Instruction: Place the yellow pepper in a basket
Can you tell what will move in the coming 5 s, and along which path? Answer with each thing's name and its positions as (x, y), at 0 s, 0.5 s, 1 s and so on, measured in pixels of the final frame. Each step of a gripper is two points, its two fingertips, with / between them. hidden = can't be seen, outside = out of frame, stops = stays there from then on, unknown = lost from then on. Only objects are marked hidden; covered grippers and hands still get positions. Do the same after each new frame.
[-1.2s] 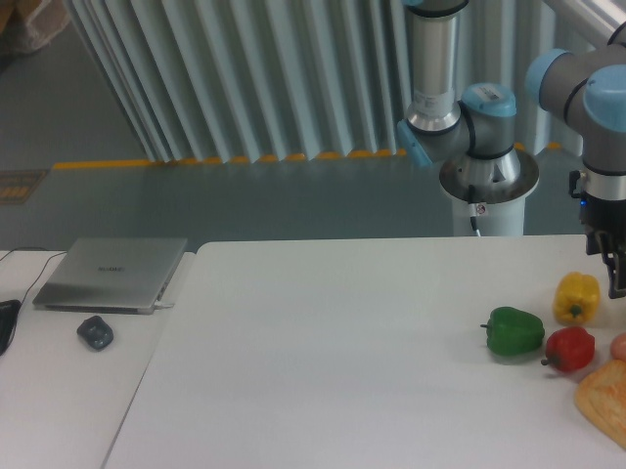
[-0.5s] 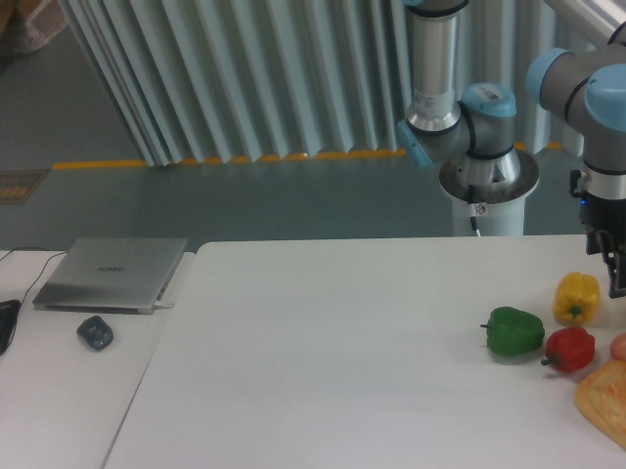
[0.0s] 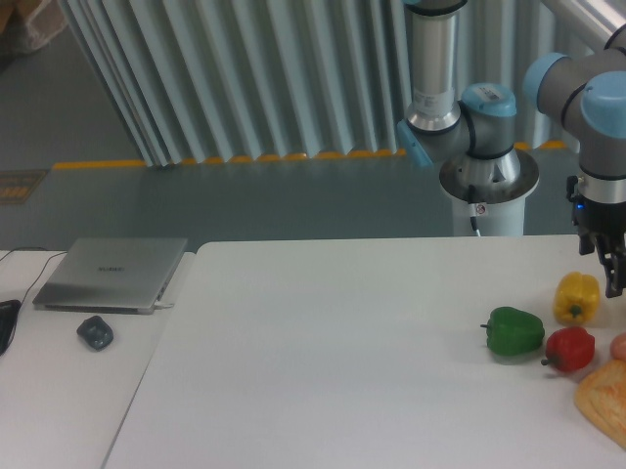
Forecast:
gripper: (613, 295)/(587, 256) (614, 287)/(569, 256) (616, 272)/(556, 263) (618, 275)/(559, 271) (595, 289)/(540, 285) (598, 289)/(542, 287) (612, 286)/(555, 285) (613, 289)/(557, 288) (608, 299)/(552, 298) (602, 299)/(558, 297) (599, 296)/(577, 295)

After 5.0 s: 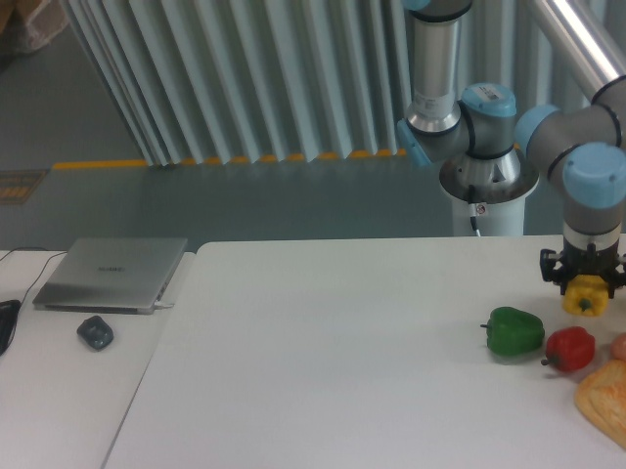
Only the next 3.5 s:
yellow bell pepper: (586, 292) (624, 263) hidden hidden hidden hidden hidden hidden
gripper: (599, 296)/(577, 295) outside outside outside outside outside outside outside

